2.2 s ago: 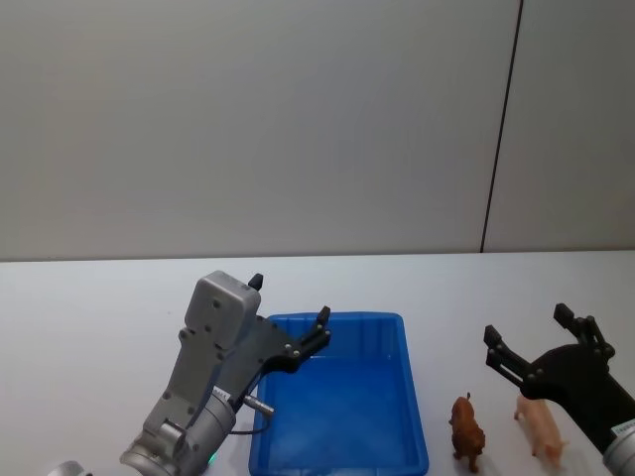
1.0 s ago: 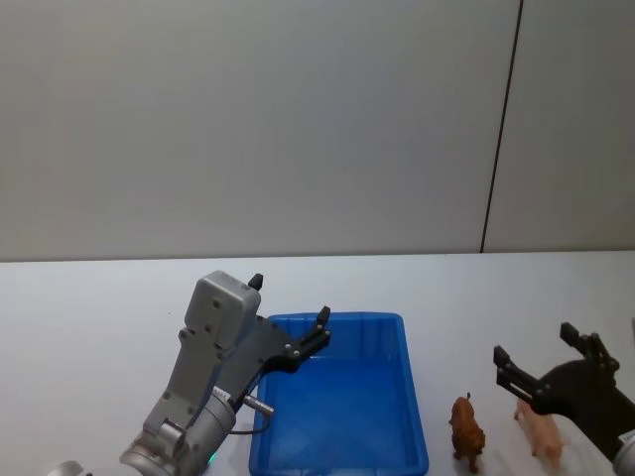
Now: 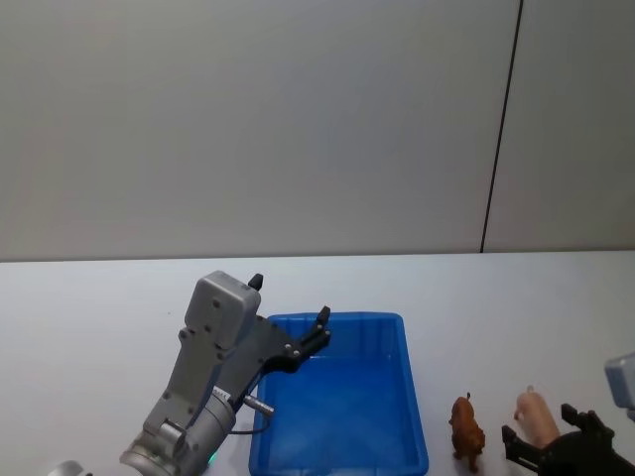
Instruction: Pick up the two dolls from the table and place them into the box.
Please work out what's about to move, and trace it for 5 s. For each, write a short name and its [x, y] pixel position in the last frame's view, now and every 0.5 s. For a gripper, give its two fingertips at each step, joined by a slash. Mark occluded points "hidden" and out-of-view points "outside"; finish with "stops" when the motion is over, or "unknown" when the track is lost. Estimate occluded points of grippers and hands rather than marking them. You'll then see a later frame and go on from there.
pink toy pig: [540, 426] [537, 423] [511, 381] [485, 339] [424, 321] [336, 376] [317, 390] stops
robot's right gripper: [505, 434]/[561, 413] [510, 438]/[546, 426] [520, 412]/[541, 404] [483, 353]/[503, 341] [415, 329]/[434, 317] [356, 335]/[392, 309] [372, 335]/[420, 303] [411, 372]/[461, 341] [430, 417]/[480, 386] [433, 436]/[475, 411] [439, 439]/[473, 420]

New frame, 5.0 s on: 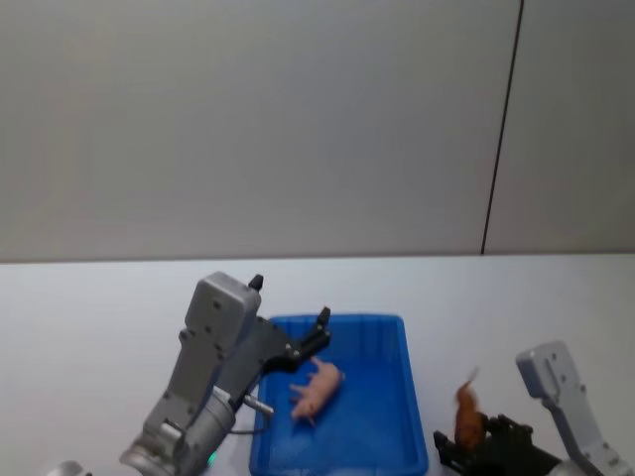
pink toy pig: [316, 391] [316, 391] [316, 391] [316, 391] [312, 388] [306, 383] stops
brown toy lion: [469, 420] [447, 378] [440, 315] [412, 285] [371, 354] [355, 440] stops
robot's left gripper: [257, 276]/[322, 308] [257, 276]/[322, 308] [257, 276]/[322, 308] [257, 276]/[322, 308] [257, 276]/[322, 308] [257, 276]/[322, 308] [257, 276]/[322, 308] [231, 284]/[296, 315] [176, 335]/[242, 362] [162, 391]/[226, 415] [160, 425]/[220, 446]
robot's right gripper: [439, 439]/[473, 420] [453, 395]/[474, 383] [457, 325]/[479, 312] [416, 294]/[438, 281] [364, 335]/[395, 313] [370, 351]/[419, 315] [419, 356]/[468, 321] [436, 360]/[485, 324] [441, 361]/[491, 325] stops

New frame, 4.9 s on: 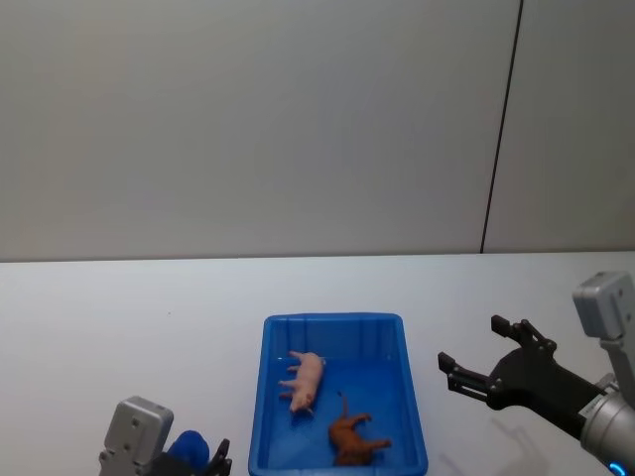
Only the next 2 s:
blue egg-shaped toy: [188, 455] [187, 455] [190, 425] [238, 429] [285, 432]
robot's left gripper: [160, 419]/[222, 442] [168, 437]/[208, 449] [177, 411]/[207, 421] [220, 340]/[245, 349] [294, 303]/[341, 327]

